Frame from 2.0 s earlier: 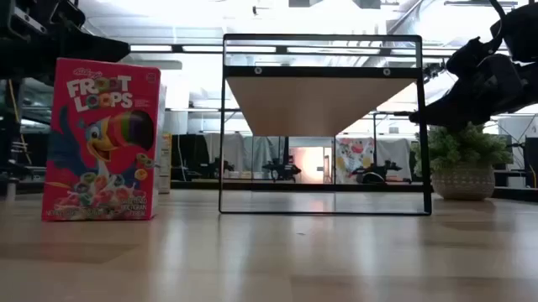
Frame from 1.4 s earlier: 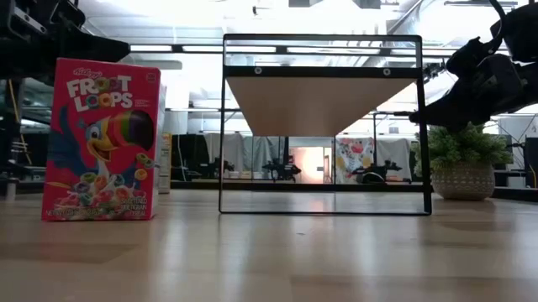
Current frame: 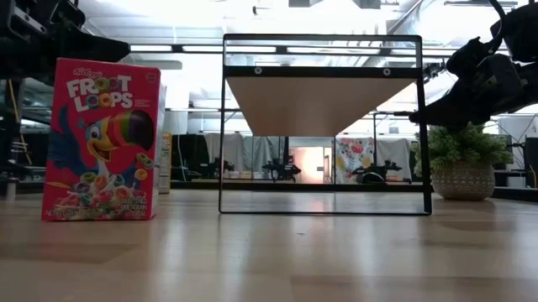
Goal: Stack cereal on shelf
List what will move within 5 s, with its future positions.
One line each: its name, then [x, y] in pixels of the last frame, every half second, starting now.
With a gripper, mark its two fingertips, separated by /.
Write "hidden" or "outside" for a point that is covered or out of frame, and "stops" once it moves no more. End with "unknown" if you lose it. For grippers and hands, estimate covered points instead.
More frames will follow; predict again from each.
robot's left gripper: [128, 49]/[128, 49] [128, 49]/[128, 49] [128, 49]/[128, 49] [128, 49]/[128, 49] [128, 49]/[128, 49] [129, 43]/[129, 43] outside outside [174, 59]/[174, 59] [170, 106]/[179, 102] [149, 112]/[176, 104]

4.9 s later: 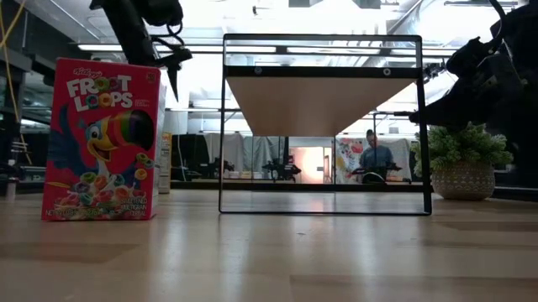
yellow and white cereal box: [160, 163] [160, 163] [160, 163] [162, 162] [190, 94] [223, 88] [256, 81] [255, 89] [255, 97] hidden hidden
robot's left gripper: [154, 111]/[178, 103] [148, 127]/[176, 121] [145, 145]/[173, 142] [154, 154]/[176, 151] [189, 90]/[198, 85] [251, 41]/[258, 35] [254, 80]/[262, 77] [253, 86]/[262, 84] [251, 87]/[267, 82] [260, 84]/[276, 77] [255, 85]/[270, 79]

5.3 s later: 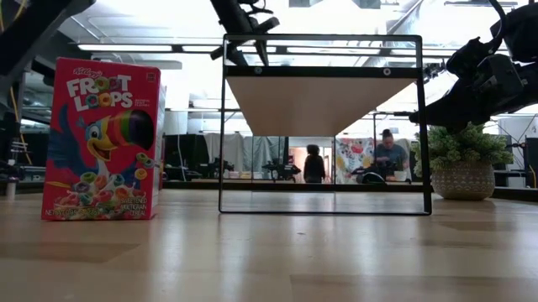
robot's left gripper: [253, 75]/[267, 68] [234, 49]/[243, 46] [226, 95]/[226, 94] [249, 109]/[249, 109] [259, 109]/[259, 109] [250, 112]/[250, 112] [252, 105]/[252, 105] [250, 112]/[250, 112] [257, 125]/[257, 125] [250, 118]/[250, 118] [225, 81]/[225, 81]

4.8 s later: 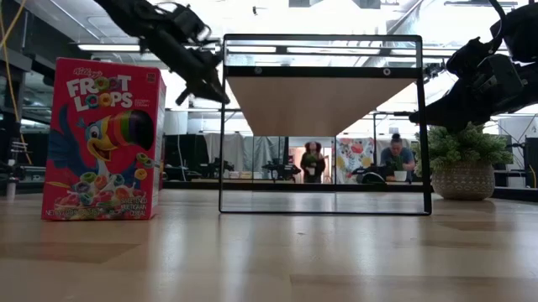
robot's left gripper: [230, 102]/[230, 102] [220, 38]/[220, 37] [226, 2]/outside outside outside outside outside outside outside outside outside

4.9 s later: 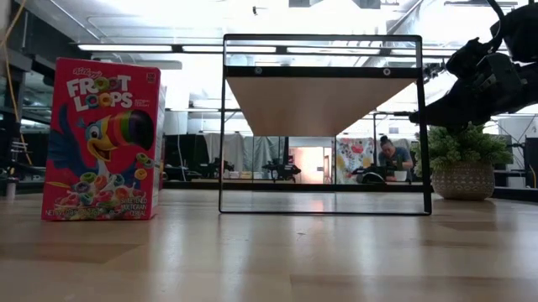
yellow cereal box with red logo: hidden hidden hidden [307, 59] [297, 72] hidden hidden [303, 86] stops
robot's left gripper: outside outside outside [304, 57]/[311, 53] [293, 68]/[301, 63] [292, 77]/[305, 70] [295, 76]/[313, 66] [296, 72]/[314, 62] [297, 65]/[315, 52] [289, 2]/outside outside

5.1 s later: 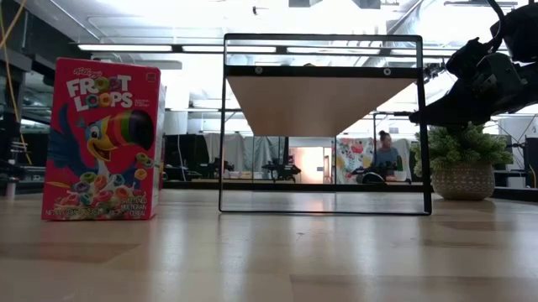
robot's left gripper: outside outside outside outside outside outside outside outside outside [229, 83]/[234, 77] [247, 102]/[247, 102]
robot's right gripper: [409, 119]/[409, 119] [409, 119]/[409, 119] [409, 119]/[409, 119] [402, 64]/[402, 64] [390, 25]/[390, 25] [342, 89]/[342, 89] [324, 102]/[324, 102] [307, 105]/[307, 105] [314, 105]/[314, 105] stops

